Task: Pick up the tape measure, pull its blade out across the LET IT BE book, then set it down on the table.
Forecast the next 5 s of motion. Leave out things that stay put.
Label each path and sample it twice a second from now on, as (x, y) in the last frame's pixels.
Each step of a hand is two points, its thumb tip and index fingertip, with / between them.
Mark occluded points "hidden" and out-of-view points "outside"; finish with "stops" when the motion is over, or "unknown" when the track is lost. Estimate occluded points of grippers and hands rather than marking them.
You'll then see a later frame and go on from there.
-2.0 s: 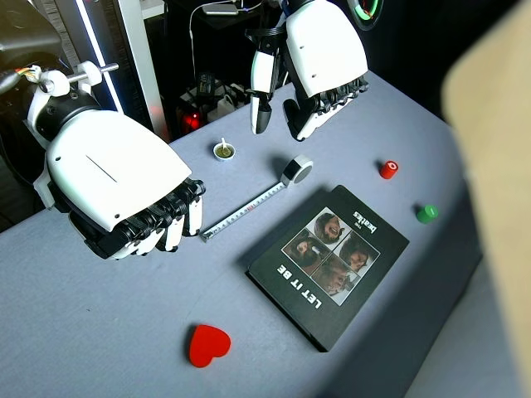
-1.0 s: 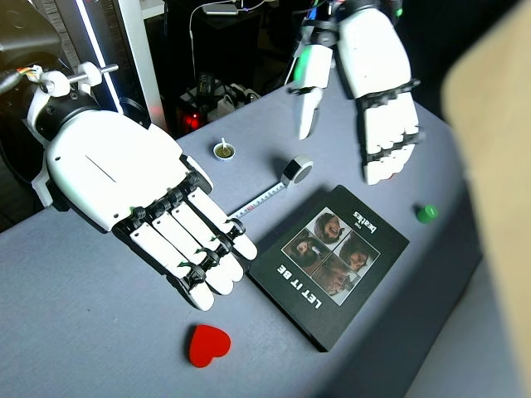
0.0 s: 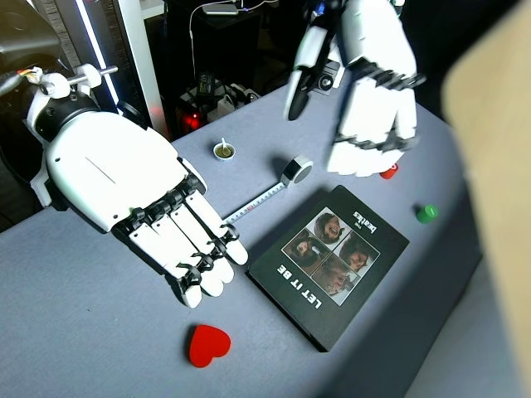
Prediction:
silver tape measure: (270, 191) (270, 191) (270, 191) (270, 191) (270, 191) (270, 191) (270, 191) (270, 191) (270, 192) (270, 190) (292, 192)
left robot hand: (198, 209)/(242, 260) (198, 209)/(241, 261) (199, 209)/(240, 262) (197, 210)/(239, 262) (196, 211)/(239, 262) (196, 211)/(241, 261) (195, 211)/(241, 262) (195, 211)/(240, 260) (196, 211)/(240, 260) (197, 209)/(240, 257) (224, 212)/(262, 251)
right robot hand: (290, 119)/(333, 170) (295, 130)/(326, 174) (298, 143)/(325, 179) (301, 149)/(326, 182) (299, 151)/(323, 182) (290, 151)/(311, 181) (280, 153)/(300, 182) (280, 159)/(300, 188) (286, 163)/(305, 191) (286, 162)/(300, 184) (308, 161)/(321, 184)

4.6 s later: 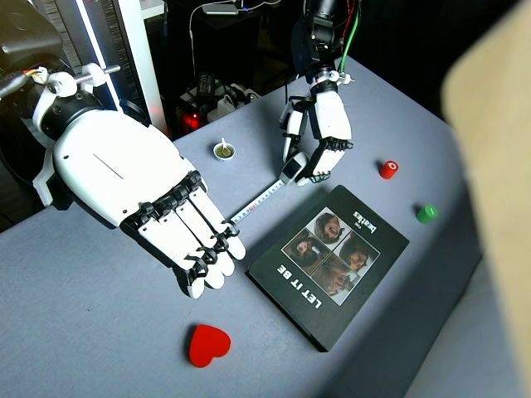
silver tape measure: (270, 190) (297, 193) (324, 196) (351, 199) (352, 203) stops
left robot hand: (197, 208)/(241, 256) (231, 213)/(267, 249) (265, 218)/(293, 242) (299, 222)/(319, 235) (321, 241)/(344, 258) (334, 251)/(359, 268) (340, 254)/(368, 271) (332, 255)/(358, 269) (328, 261)/(353, 276) (324, 261)/(344, 272) (324, 261)/(345, 271)
right robot hand: (286, 162)/(299, 182) (313, 161)/(327, 184) (340, 161)/(356, 185) (368, 161)/(384, 187) (371, 162)/(389, 188) stops

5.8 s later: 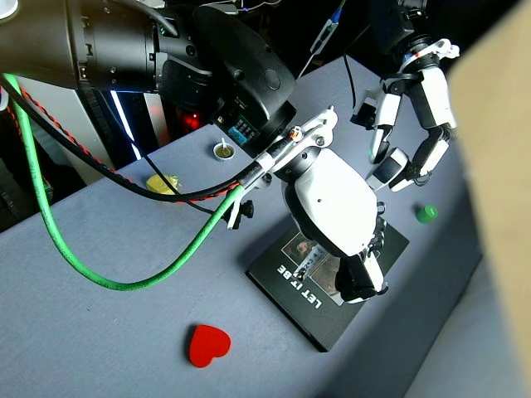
silver tape measure: (352, 205) (352, 205) (352, 205) (351, 206) (349, 209) (346, 211) (341, 219) (332, 230) (327, 237) stops
left robot hand: (324, 261)/(347, 270) (315, 266)/(335, 275) (307, 271)/(323, 279) (299, 278)/(312, 286) (291, 288)/(303, 297) (283, 298)/(295, 307) (267, 318)/(278, 327) (248, 339)/(261, 350) (235, 352)/(250, 362) (233, 355)/(251, 365) (240, 287)/(274, 325)

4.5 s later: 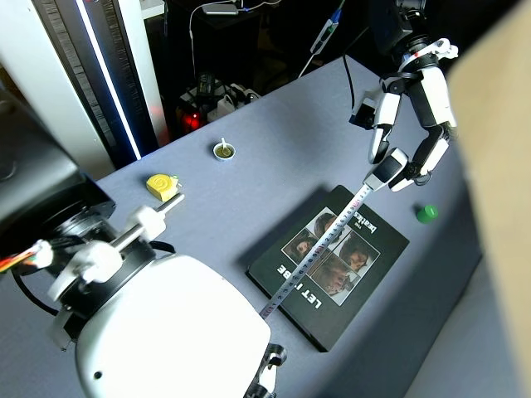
silver tape measure: (325, 238) (328, 236) (331, 233) (336, 227) (337, 225) (341, 222) (345, 220) (348, 217) (346, 215) (324, 210) (302, 205)
left robot hand: (233, 355)/(251, 365) (240, 287)/(274, 325) (246, 218)/(297, 285) (230, 181)/(271, 266) (228, 170)/(276, 246) (226, 168)/(279, 233) (225, 167)/(278, 230) (224, 167)/(278, 229) stops
right robot hand: (373, 163)/(392, 189) (376, 159)/(394, 184) (379, 155)/(396, 179) (379, 153)/(395, 176) (382, 157)/(398, 177) (385, 156)/(400, 177) (388, 156)/(402, 176) (390, 156)/(404, 176) (389, 155)/(403, 175) (376, 148)/(389, 169) (362, 141)/(376, 164)

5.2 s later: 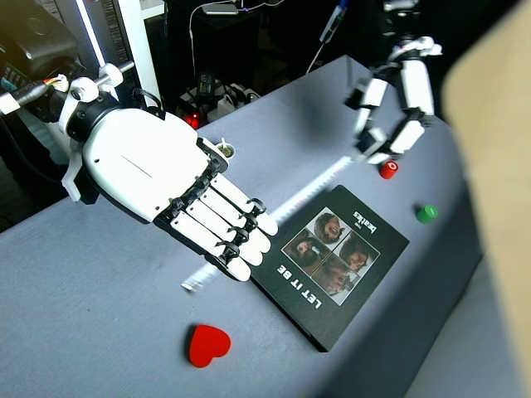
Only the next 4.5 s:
silver tape measure: (294, 203) (267, 190) (272, 197) (267, 194) (261, 205) stops
left robot hand: (222, 172)/(275, 231) (222, 172)/(274, 231) (220, 172)/(273, 230) (219, 171)/(273, 228) (219, 171)/(272, 228) (219, 172)/(271, 228) (206, 194)/(225, 227) (200, 199)/(213, 221) (196, 198)/(212, 214) (193, 198)/(212, 208)
right robot hand: (357, 138)/(370, 162) (323, 135)/(333, 157) (325, 142)/(336, 164) (323, 145)/(335, 167) (333, 142)/(361, 177) (362, 131)/(411, 179) (346, 153)/(385, 197) (320, 160)/(350, 189) (294, 162)/(317, 173) (273, 163)/(290, 160)

